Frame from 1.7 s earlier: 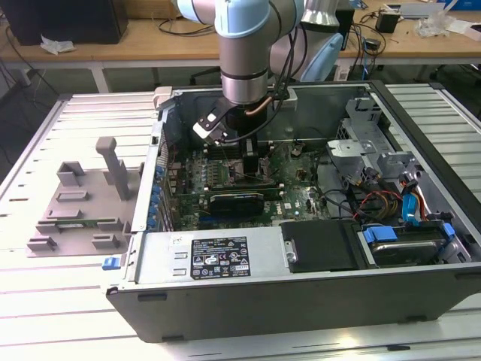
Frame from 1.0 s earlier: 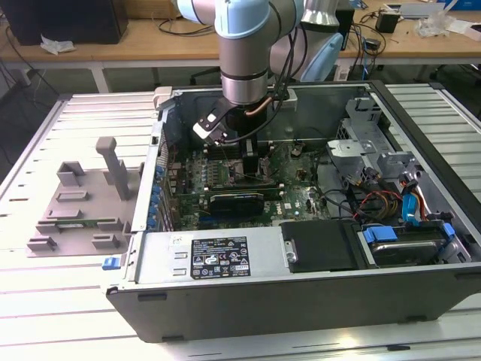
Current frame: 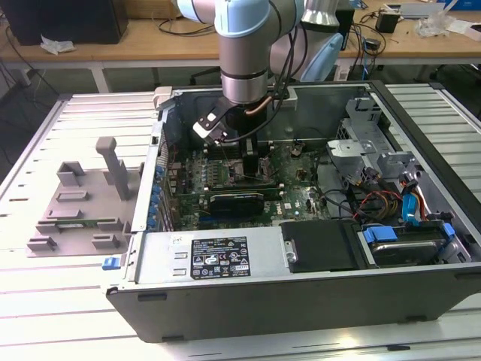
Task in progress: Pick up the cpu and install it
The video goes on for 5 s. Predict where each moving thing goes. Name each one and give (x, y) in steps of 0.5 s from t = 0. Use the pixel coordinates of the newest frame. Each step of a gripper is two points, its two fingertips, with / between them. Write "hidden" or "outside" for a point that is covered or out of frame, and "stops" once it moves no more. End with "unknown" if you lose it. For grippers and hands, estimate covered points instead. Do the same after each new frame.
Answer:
gripper: (249, 180)/(247, 163) (249, 179)/(247, 163) (249, 178)/(247, 164) (249, 178)/(248, 164) (249, 179)/(247, 163) (250, 176)/(248, 160) (250, 173)/(248, 157) (250, 172)/(248, 160) (249, 168)/(249, 165) (249, 166)/(249, 166) (249, 161)/(249, 161)

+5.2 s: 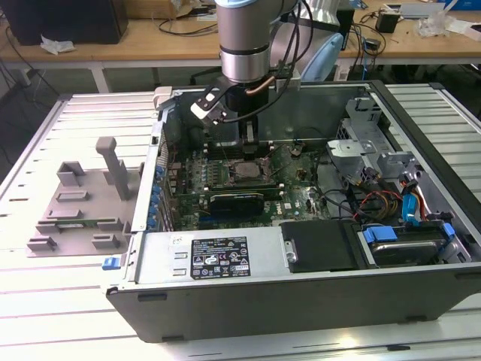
gripper: (249, 160)/(249, 160) (249, 159)/(249, 159) (249, 159)/(249, 159) (249, 159)/(249, 159) (249, 156)/(249, 156) (250, 149)/(250, 148) (251, 148)/(251, 148) (261, 148)/(261, 148) (270, 148)/(270, 147) (283, 147)/(283, 147) (296, 147)/(296, 147)

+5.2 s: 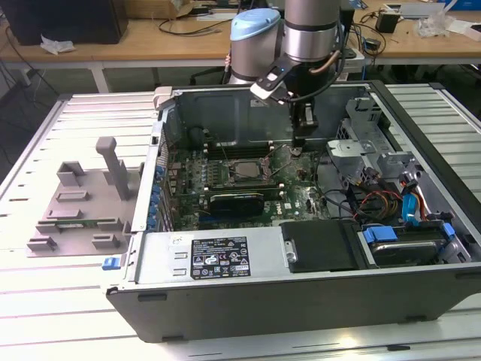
metal CPU socket retention frame: (278, 159) (278, 159) (278, 159) (278, 159) (276, 159) (274, 158) (271, 157) (269, 157) (267, 157) (265, 157) (263, 157)
gripper: (298, 147)/(298, 147) (299, 147)/(299, 147) (298, 151)/(298, 151) (298, 155)/(298, 155) (296, 155)/(296, 155) (292, 155)/(292, 155) (286, 154)/(286, 154) (280, 154)/(280, 154) (274, 153)/(274, 153) stops

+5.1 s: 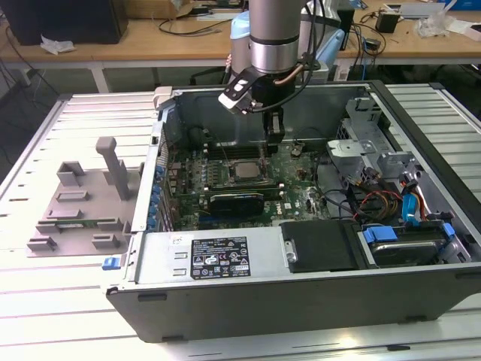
metal CPU socket retention frame: (262, 157) (247, 168) stops
gripper: (271, 153)/(271, 153) (271, 153)/(271, 153) (269, 153)/(269, 153) (262, 155)/(262, 155) (256, 160)/(256, 160) (249, 166)/(249, 166) stops

